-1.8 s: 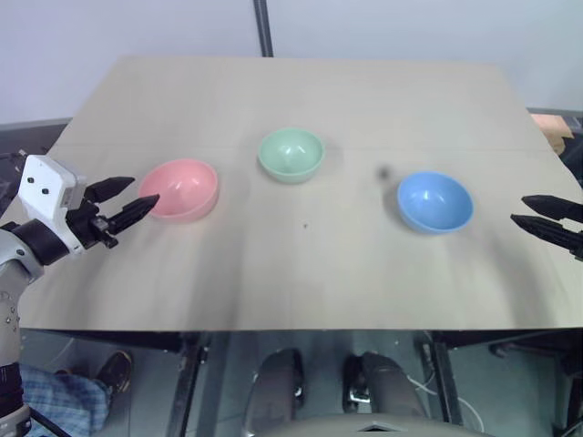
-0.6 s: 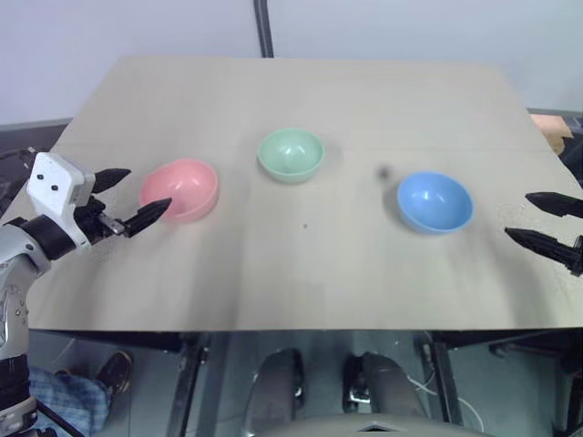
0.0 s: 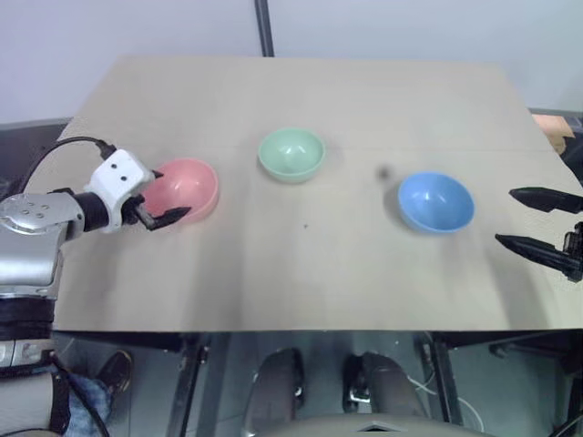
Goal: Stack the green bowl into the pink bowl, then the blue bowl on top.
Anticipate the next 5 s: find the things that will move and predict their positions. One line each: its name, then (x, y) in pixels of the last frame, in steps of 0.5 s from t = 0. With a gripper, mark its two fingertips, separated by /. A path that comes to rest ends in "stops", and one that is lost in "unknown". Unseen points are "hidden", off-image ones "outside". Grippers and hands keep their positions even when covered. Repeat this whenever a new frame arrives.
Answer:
pink bowl: (179, 190) (179, 190) (180, 192) (179, 192) (178, 192) (213, 193) (289, 213) (316, 219) stops
left gripper: (165, 175)/(192, 208) (185, 168)/(206, 203) (193, 160)/(213, 196) (197, 186)/(214, 219) (192, 200)/(205, 218) (222, 212)/(231, 221) (284, 238)/(288, 248) (316, 231)/(304, 262) (316, 203)/(304, 245) (292, 166)/(285, 205) (282, 158)/(278, 200)
right gripper: (508, 192)/(495, 236) (490, 206)/(480, 256) (491, 206)/(479, 254) (492, 208)/(480, 256) (494, 206)/(481, 254) (494, 204)/(481, 252) (494, 202)/(480, 250) (494, 202)/(480, 249) (491, 201)/(478, 249) (489, 200)/(477, 248) (499, 199)/(484, 247)

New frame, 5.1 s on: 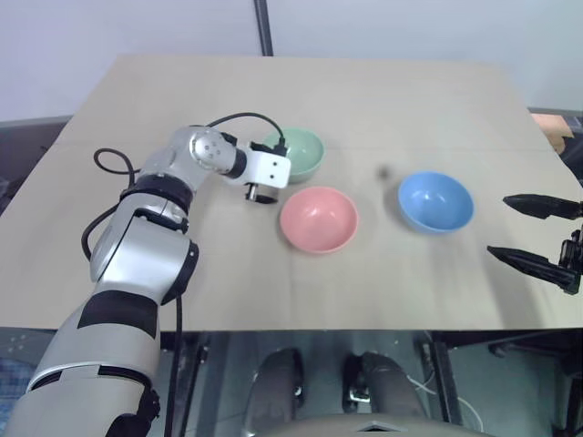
green bowl: (291, 155) (311, 153) (331, 152) (329, 164) (328, 188) (320, 209) (318, 213) (318, 213) (313, 213) stops
blue bowl: (435, 202) (435, 202) (435, 202) (435, 202) (435, 202) (435, 202) (436, 201) (437, 200) (431, 193) (408, 184) (340, 169)
left gripper: (281, 158)/(278, 200) (297, 165)/(298, 196) (314, 172)/(318, 193) (310, 186)/(314, 201) (306, 209)/(308, 223) (322, 196)/(308, 225) (292, 174)/(282, 207) (238, 165)/(235, 197) (209, 163)/(210, 194) (210, 166)/(210, 196) (215, 169)/(215, 200)
right gripper: (502, 198)/(486, 247) (502, 198)/(486, 247) (501, 198)/(486, 247) (500, 199)/(484, 248) (498, 200)/(483, 249) (495, 201)/(481, 249) (473, 200)/(459, 244) (438, 202)/(425, 239) (422, 202)/(408, 221) (404, 198)/(391, 213) (339, 187)/(333, 208)

